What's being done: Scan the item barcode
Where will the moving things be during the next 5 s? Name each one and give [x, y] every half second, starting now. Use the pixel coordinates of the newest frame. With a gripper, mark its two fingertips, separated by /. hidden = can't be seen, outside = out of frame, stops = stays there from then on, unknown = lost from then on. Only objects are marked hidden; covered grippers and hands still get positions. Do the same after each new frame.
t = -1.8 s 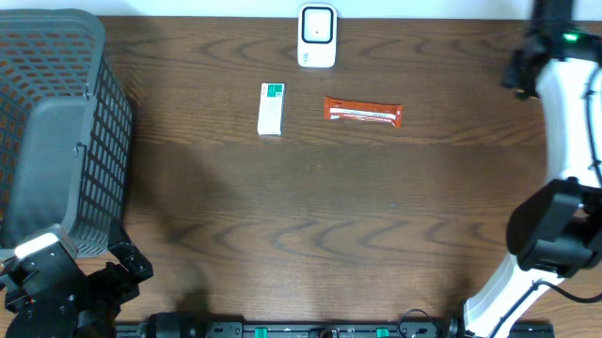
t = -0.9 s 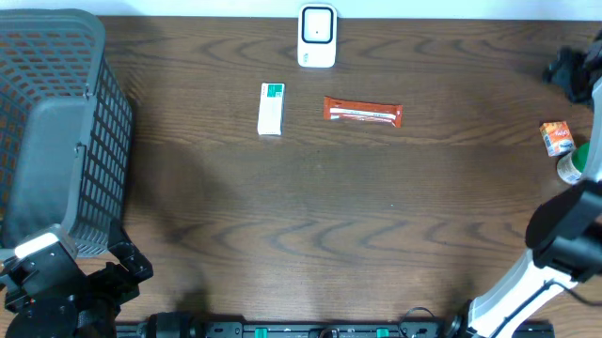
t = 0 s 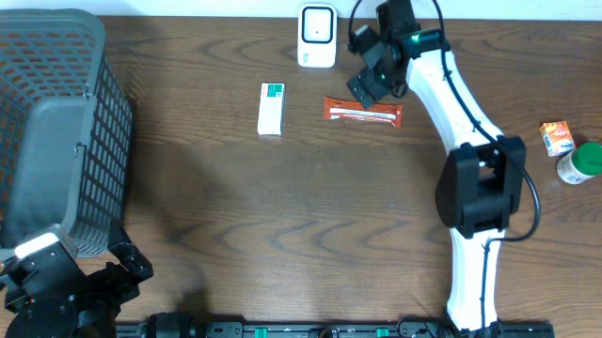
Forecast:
orange-red wrapped snack bar: [362, 112] [362, 112] [362, 112] [360, 115] [355, 121] [346, 125] stops
robot's right gripper: [356, 94]/[388, 70] [353, 120]/[381, 96] [351, 120]/[377, 95] [342, 121]/[356, 106] [344, 124]/[361, 115] [315, 124]/[349, 137] [319, 123]/[356, 138] [331, 112]/[365, 124] [333, 121]/[361, 129] [332, 123]/[354, 129] [334, 124]/[346, 128]

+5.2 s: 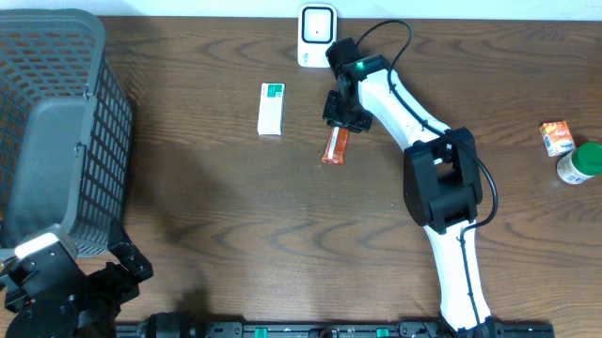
orange-red wrapped snack bar: [341, 126] [338, 119] [334, 100] [331, 59] [336, 41] [343, 96] [345, 141] [343, 155] [342, 162] [340, 162] [334, 165]
robot's right gripper: [334, 124]/[345, 128] [330, 126]/[341, 128] [328, 97]/[338, 98] [323, 53]/[334, 52] [327, 31]/[340, 30] [333, 94]/[347, 92] [335, 151]/[348, 149] [327, 149]/[355, 147] [346, 139]/[364, 137] [328, 148]/[341, 148] [329, 157]/[332, 157]

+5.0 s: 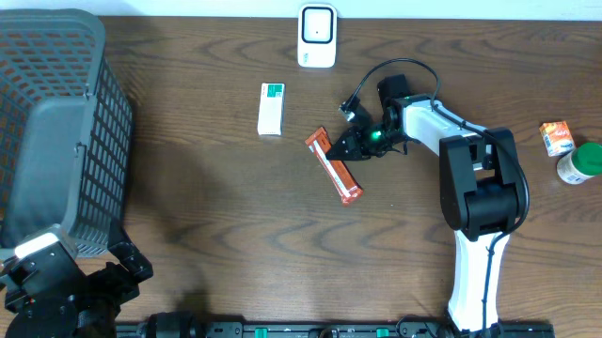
orange-red wrapped snack bar: [334, 165] [334, 167] [335, 169] [332, 171] [327, 174] [326, 175] [326, 175] [326, 175] [321, 179] [310, 187] [310, 187]
robot's left gripper: [49, 250]/[116, 219] [49, 250]/[116, 219] [49, 250]/[116, 219] [49, 250]/[116, 219] [49, 250]/[116, 219] [49, 250]/[116, 219] [100, 198]/[162, 182] [171, 147]/[217, 138] [180, 160]/[223, 150] [200, 161]/[242, 155] [249, 167]/[251, 167]
robot's right gripper: [329, 157]/[332, 157] [327, 160]/[329, 160] [331, 159]/[339, 159] [313, 169]/[326, 165] [313, 173]/[324, 167] [315, 173]/[325, 168] [314, 170]/[326, 166] [324, 161]/[329, 161] [329, 164]/[329, 164] [357, 141]/[366, 143] [394, 144]/[395, 145]

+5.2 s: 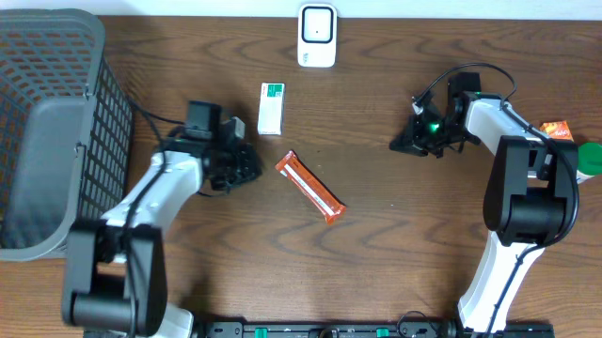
robot's left gripper: [260, 173]/[261, 172] [281, 176]/[282, 176] [298, 157]/[299, 156] [271, 165]/[272, 164] [278, 188]/[279, 187] [293, 201]/[295, 201] stops
robot's right gripper: [392, 146]/[392, 146] [390, 146]/[390, 146] [377, 146]/[384, 149] [370, 144]/[379, 148] [340, 138]/[362, 144] [322, 137]/[342, 147] [314, 148]/[323, 161] [305, 155]/[314, 166] [304, 160]/[313, 171] [295, 177]/[300, 181] [292, 175]/[301, 181]

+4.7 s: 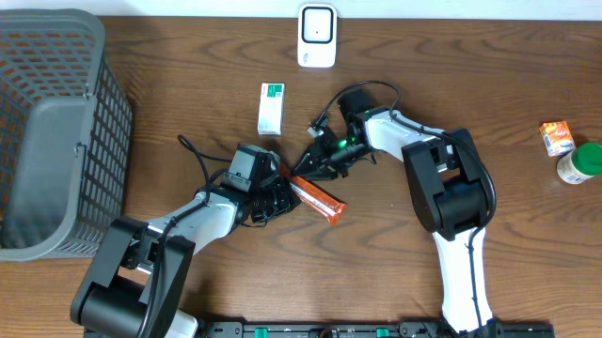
orange-red wrapped snack bar: [309, 191] [309, 188] [302, 189] [302, 189] [304, 189] [304, 189] [305, 187] [307, 183] [309, 175] [307, 169] [305, 163]
robot's left gripper: [297, 202]/[298, 201] [297, 195]/[298, 195] [285, 184]/[286, 184] [284, 188]/[285, 187] [292, 190]/[293, 190] [293, 188]/[294, 188] [293, 189]/[294, 189] [295, 197]/[296, 197] [297, 200]/[297, 200] [301, 180]/[302, 180] [299, 171]/[299, 171]
robot's right gripper: [294, 177]/[301, 182] [294, 174]/[302, 180] [297, 173]/[305, 179] [292, 163]/[308, 180] [291, 162]/[307, 180] [288, 171]/[300, 182] [292, 176]/[297, 180] [294, 174]/[297, 176] [302, 162]/[305, 164] [304, 153]/[308, 156] [305, 152]/[310, 157]

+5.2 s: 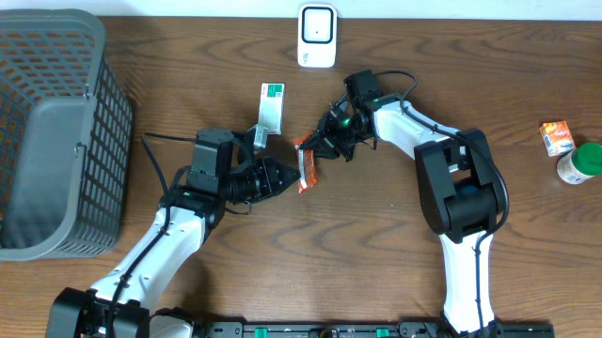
orange-red wrapped snack bar: [305, 163] [301, 169] [300, 171] [301, 172] [302, 171] [303, 171] [304, 170] [304, 169] [300, 171] [285, 176] [284, 177]
robot's left gripper: [297, 176]/[298, 175] [303, 182]/[304, 182] [296, 207]/[297, 207] [285, 207]/[304, 204] [292, 194]/[310, 194] [301, 196]/[309, 195] [305, 197]/[306, 196] [303, 195]/[304, 195] [301, 193]/[302, 193] [301, 194]/[302, 194] [285, 203]/[291, 200]
robot's right gripper: [307, 153]/[309, 156] [304, 152]/[310, 158] [301, 149]/[311, 158] [300, 148]/[311, 158] [300, 148]/[311, 158] [302, 150]/[311, 158] [303, 152]/[310, 158] [293, 151]/[313, 168] [289, 153]/[308, 168] [278, 164]/[293, 176] [286, 159]/[303, 178]

